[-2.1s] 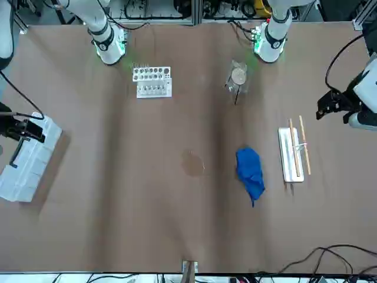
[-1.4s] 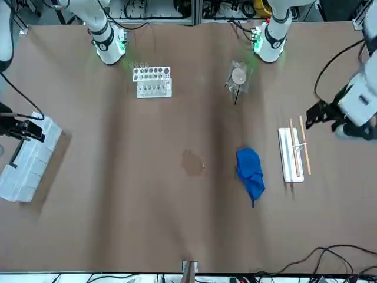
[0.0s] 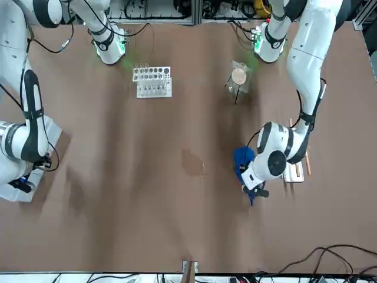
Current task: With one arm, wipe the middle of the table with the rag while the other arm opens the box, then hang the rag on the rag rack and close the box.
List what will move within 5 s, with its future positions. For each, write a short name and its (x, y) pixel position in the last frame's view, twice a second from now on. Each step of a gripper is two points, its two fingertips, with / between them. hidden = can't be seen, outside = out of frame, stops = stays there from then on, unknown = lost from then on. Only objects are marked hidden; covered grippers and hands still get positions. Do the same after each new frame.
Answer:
blue rag: (248, 173) (240, 177) (214, 168) (198, 169) (194, 165) (187, 159) (184, 156) (185, 157) (191, 163) (200, 168) (209, 168)
translucent plastic box with hinged lid: (29, 157) (29, 157) (29, 157) (29, 157) (29, 157) (26, 154) (23, 152) stops
left gripper: (25, 166)/(16, 163) (23, 161)/(15, 157) (21, 156)/(15, 153) (19, 153)/(16, 152) (18, 152)/(14, 150) (12, 149)/(8, 147) (13, 148)/(9, 146) (14, 149)/(8, 146) (15, 152)/(7, 150) stops
right gripper: (242, 170)/(247, 178) (237, 180)/(240, 183) (210, 170)/(213, 173) (195, 167)/(198, 170) (190, 162)/(193, 165) (184, 156)/(187, 159) (181, 153)/(184, 156) (182, 154)/(185, 157) (188, 161)/(191, 164) (197, 169)/(200, 172) (206, 170)/(209, 173)

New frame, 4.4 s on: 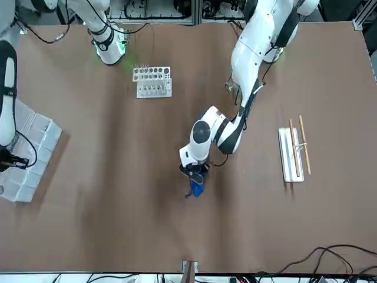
blue rag: (199, 169) (207, 168) (215, 167) (223, 167) (230, 167) (237, 167) (242, 169) (266, 166) (299, 151) (309, 145) (305, 146)
left gripper: (15, 157)/(6, 154) (15, 154)/(7, 153) (15, 151)/(8, 151) (15, 148)/(8, 148) (15, 144)/(8, 145) (15, 140)/(8, 142) stops
right gripper: (196, 169)/(199, 172) (204, 170)/(207, 173) (213, 171)/(216, 174) (221, 173)/(224, 176) (228, 174)/(231, 177) (235, 176)/(238, 179) (240, 177)/(243, 180) (264, 169)/(266, 173) (297, 152)/(298, 154) (309, 146)/(310, 149) (308, 150)/(309, 153)

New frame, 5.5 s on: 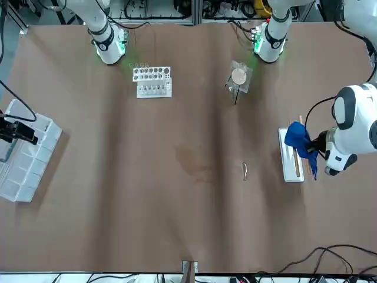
translucent plastic box with hinged lid: (23, 152) (23, 152) (23, 152) (23, 152) (23, 152) (23, 152) (23, 152) (25, 153) (29, 157) stops
left gripper: (17, 140)/(10, 142) (14, 137)/(7, 140) (7, 136)/(1, 138) outside outside outside outside outside (21, 142)/(18, 147) (23, 146)/(20, 149) (18, 151)/(15, 156)
right gripper: (306, 147)/(307, 150) (302, 149)/(303, 153) (303, 150)/(305, 156) (310, 153)/(313, 159) (309, 146)/(312, 152) (291, 123)/(293, 130) (294, 116)/(296, 121) (297, 117)/(298, 122) (305, 118)/(307, 123) stops

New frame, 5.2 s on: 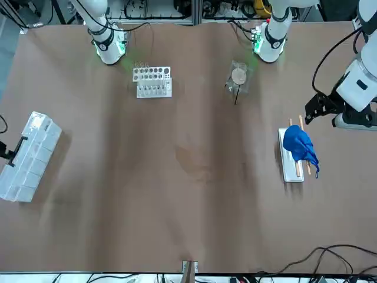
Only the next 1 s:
left gripper: (15, 153)/(12, 160) (15, 144)/(13, 150) (27, 139)/(24, 146)

